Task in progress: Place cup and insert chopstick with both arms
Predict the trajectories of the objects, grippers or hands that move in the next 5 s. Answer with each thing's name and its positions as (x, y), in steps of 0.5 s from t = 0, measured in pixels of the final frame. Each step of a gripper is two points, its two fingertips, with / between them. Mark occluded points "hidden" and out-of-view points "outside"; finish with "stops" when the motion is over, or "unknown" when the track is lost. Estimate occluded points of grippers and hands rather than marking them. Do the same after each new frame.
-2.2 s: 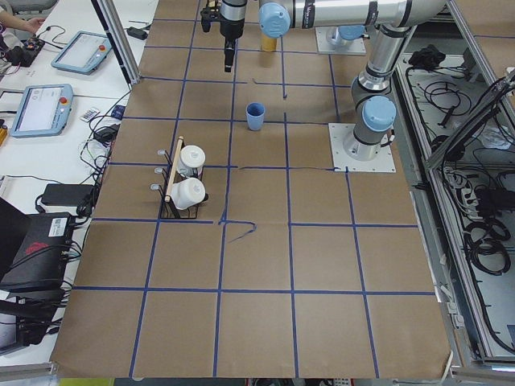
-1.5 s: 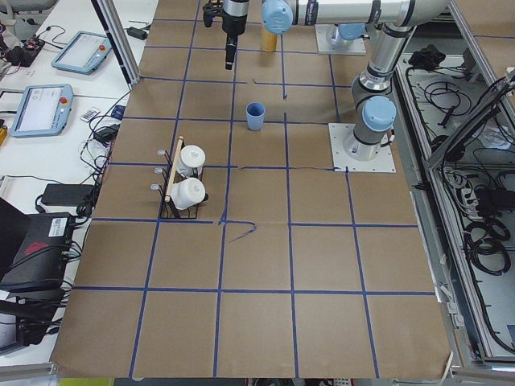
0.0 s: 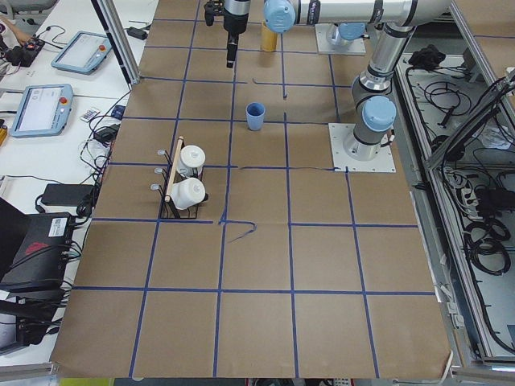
left gripper: (230, 68)/(230, 62) (230, 70)/(230, 64) (230, 73)/(230, 67) (232, 79)/(232, 73) (236, 88)/(236, 81) (238, 96)/(238, 89) (236, 106)/(237, 99) (239, 111)/(240, 104) (244, 116)/(244, 108) (247, 119)/(248, 111) (254, 123)/(253, 115)

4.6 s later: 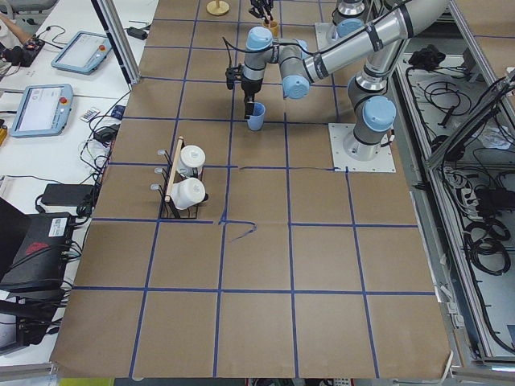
light blue cup: (255, 116) (255, 116) (254, 113) (253, 106) (249, 95) (245, 84) (242, 75) stops
left gripper: (248, 119)/(249, 112) (255, 124)/(254, 116) (258, 121)/(256, 113) (257, 112)/(255, 106) (253, 100)/(252, 94) (250, 87)/(248, 82) (247, 77)/(244, 71) (245, 75)/(243, 70) (242, 74)/(241, 68) (236, 73)/(235, 68) (229, 73)/(229, 67)
right gripper: (266, 23)/(271, 19) (266, 22)/(269, 19) (266, 17)/(269, 15) (266, 10)/(269, 8) outside outside outside outside outside outside outside

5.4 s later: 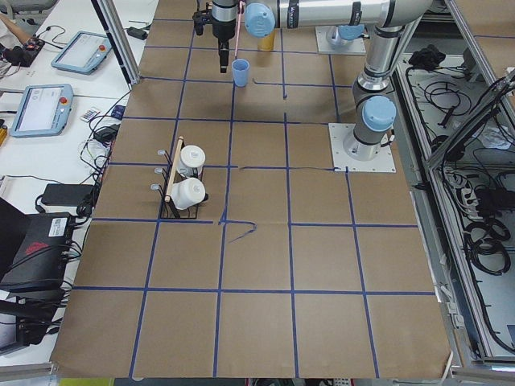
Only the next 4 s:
pink chopstick: (238, 31) (239, 37) (240, 43) (242, 50) (243, 56) stops

